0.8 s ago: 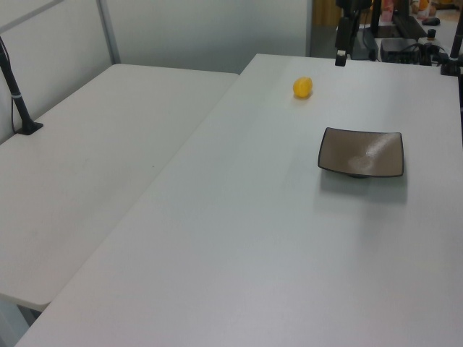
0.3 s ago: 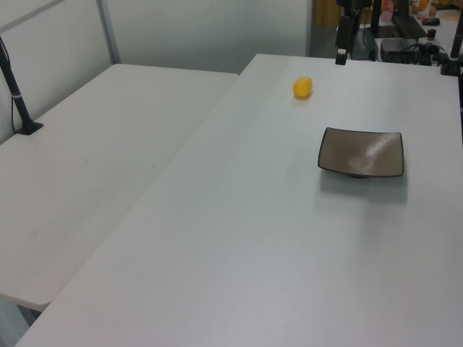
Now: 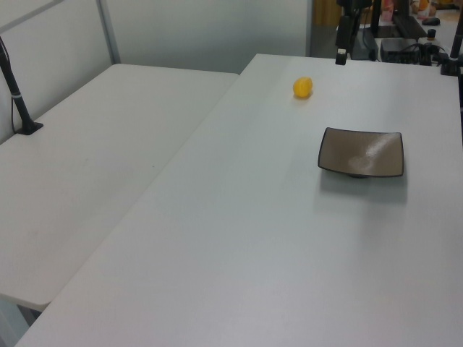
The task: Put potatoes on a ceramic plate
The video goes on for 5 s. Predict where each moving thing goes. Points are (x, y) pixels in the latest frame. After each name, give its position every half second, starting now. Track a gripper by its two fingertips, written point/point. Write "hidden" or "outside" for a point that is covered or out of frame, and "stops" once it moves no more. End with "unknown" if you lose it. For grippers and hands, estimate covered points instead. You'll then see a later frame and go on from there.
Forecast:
gripper: (347, 53)/(340, 64) (348, 54)/(340, 65) (354, 46)/(337, 54) (350, 38)/(325, 43) (341, 34)/(314, 36) (331, 34)/(305, 35) (326, 45)/(301, 44) (326, 67)/(302, 66) (321, 79)/(298, 77) (315, 84)/(293, 82) (311, 86)/(293, 86)

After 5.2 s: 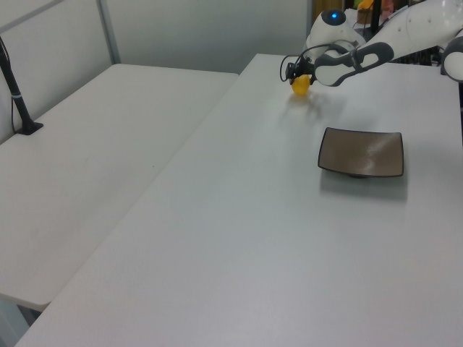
yellow potato: (301, 85) (296, 54) (306, 41) (334, 72) (355, 106) (359, 135) (360, 148) (363, 152) stops
gripper: (310, 83)/(292, 83) (304, 56)/(285, 56) (313, 41)/(293, 43) (337, 63)/(325, 71) (354, 102)/(352, 113) (354, 132)/(354, 145) (355, 145)/(355, 158) (351, 133)/(350, 150) (348, 70)/(345, 83) (359, 41)/(354, 51) (342, 46)/(336, 56)

